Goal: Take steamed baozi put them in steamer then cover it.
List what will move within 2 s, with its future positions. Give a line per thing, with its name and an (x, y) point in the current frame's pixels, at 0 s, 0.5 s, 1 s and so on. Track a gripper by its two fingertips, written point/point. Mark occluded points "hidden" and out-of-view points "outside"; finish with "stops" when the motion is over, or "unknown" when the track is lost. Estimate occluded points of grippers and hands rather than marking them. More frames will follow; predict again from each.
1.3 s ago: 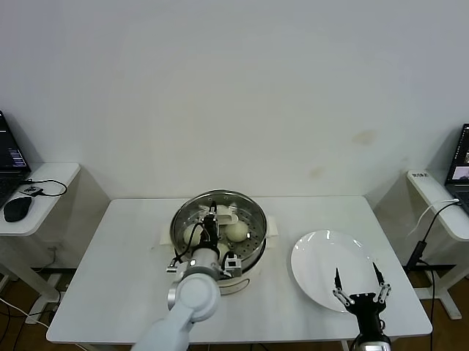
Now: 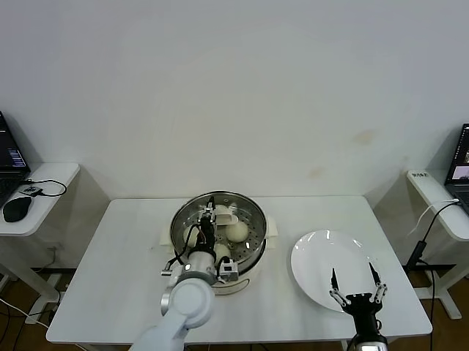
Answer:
robot's left gripper: (214, 198)/(215, 206) (195, 200)/(207, 221) (148, 224)/(183, 235) (111, 260)/(147, 257) (107, 275)/(144, 271)
robot's right gripper: (371, 264)/(336, 269) (373, 265)/(338, 269) (369, 267)/(334, 273) (363, 276)/(330, 283) (355, 282)/(322, 289)

